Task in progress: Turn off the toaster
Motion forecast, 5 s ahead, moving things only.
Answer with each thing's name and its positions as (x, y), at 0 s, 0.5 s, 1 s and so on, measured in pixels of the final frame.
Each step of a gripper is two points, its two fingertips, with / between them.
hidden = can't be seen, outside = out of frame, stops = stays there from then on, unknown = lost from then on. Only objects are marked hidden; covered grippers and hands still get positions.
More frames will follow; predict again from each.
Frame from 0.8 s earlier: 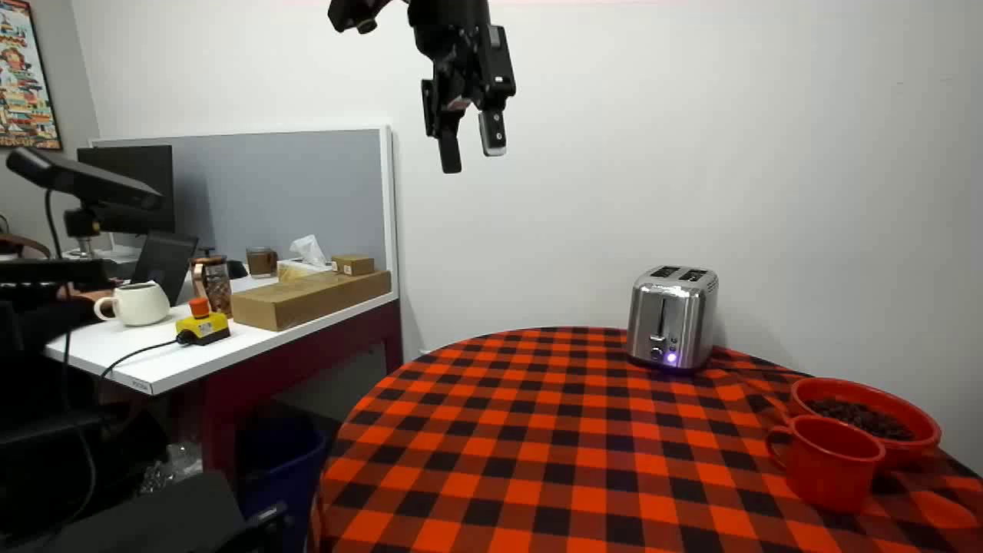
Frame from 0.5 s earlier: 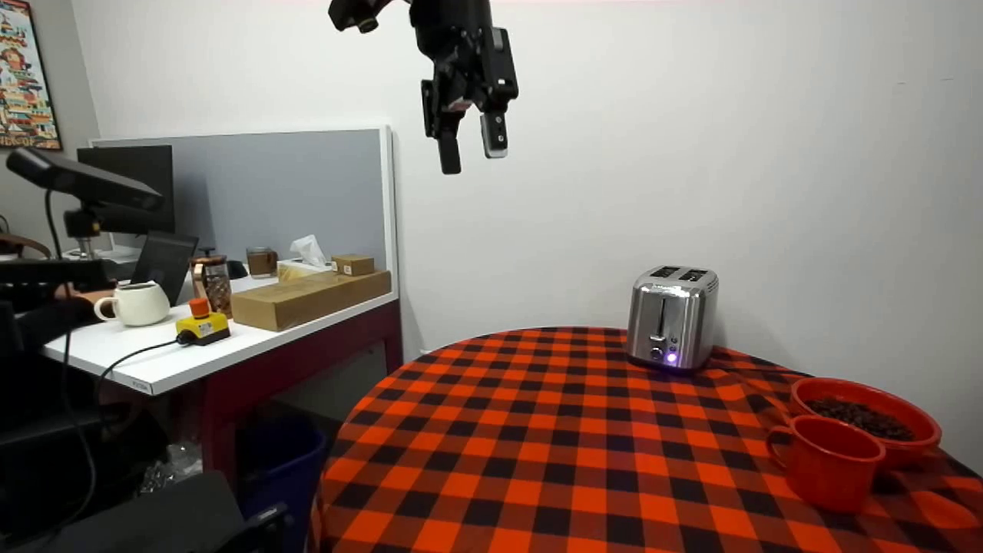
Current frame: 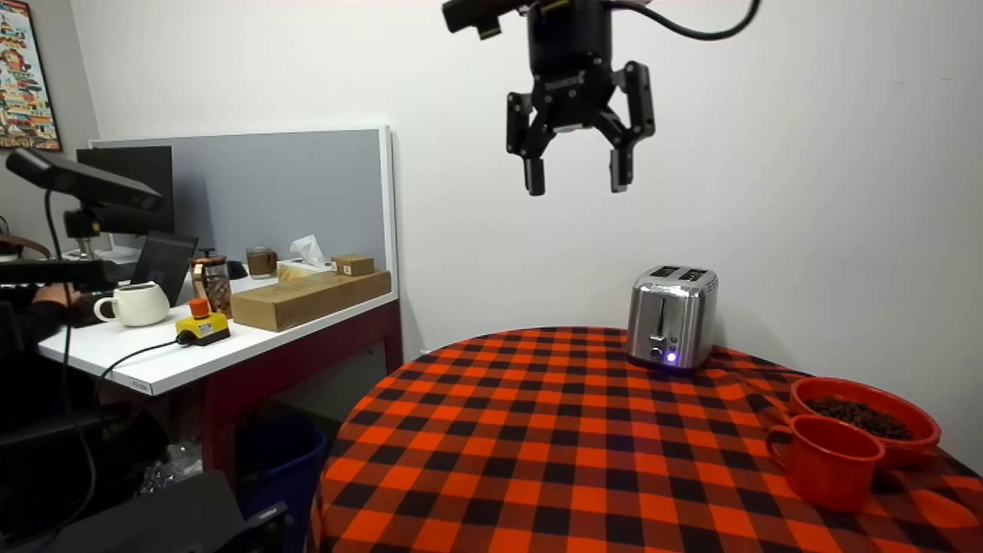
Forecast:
gripper: (617, 193)/(541, 198) (720, 236)/(640, 246) (754, 262)/(685, 276) (744, 281)/(679, 285) (737, 286)/(672, 289) (719, 335)/(659, 331) (735, 361)/(677, 358) (723, 353)/(671, 353) (719, 363)/(669, 363) (718, 370)/(669, 371) (721, 359)/(673, 364)

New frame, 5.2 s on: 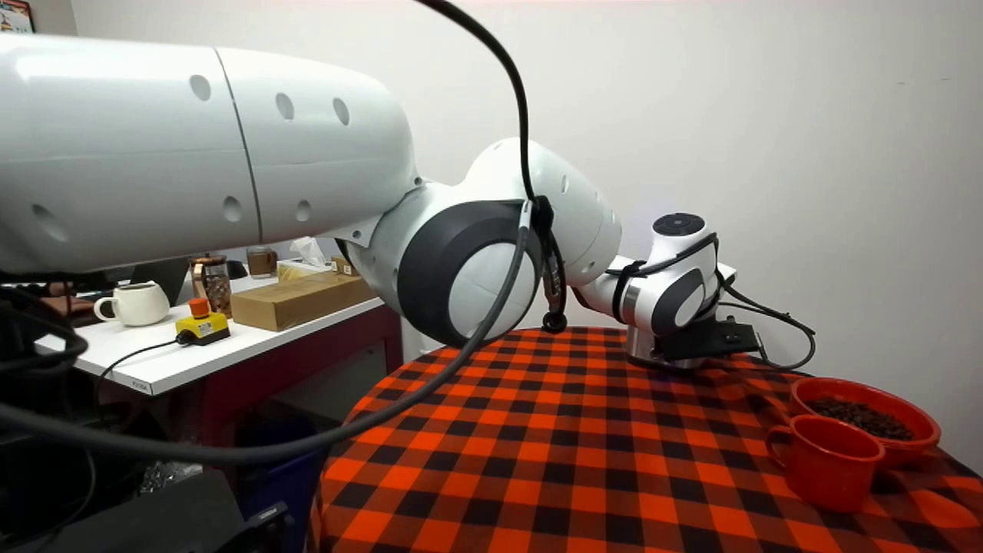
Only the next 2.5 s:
gripper: (721, 357)/(674, 363) (724, 356)/(676, 361) (712, 361)/(662, 357) (668, 342)/(621, 333) (643, 312)/(599, 310) (625, 265)/(581, 263)

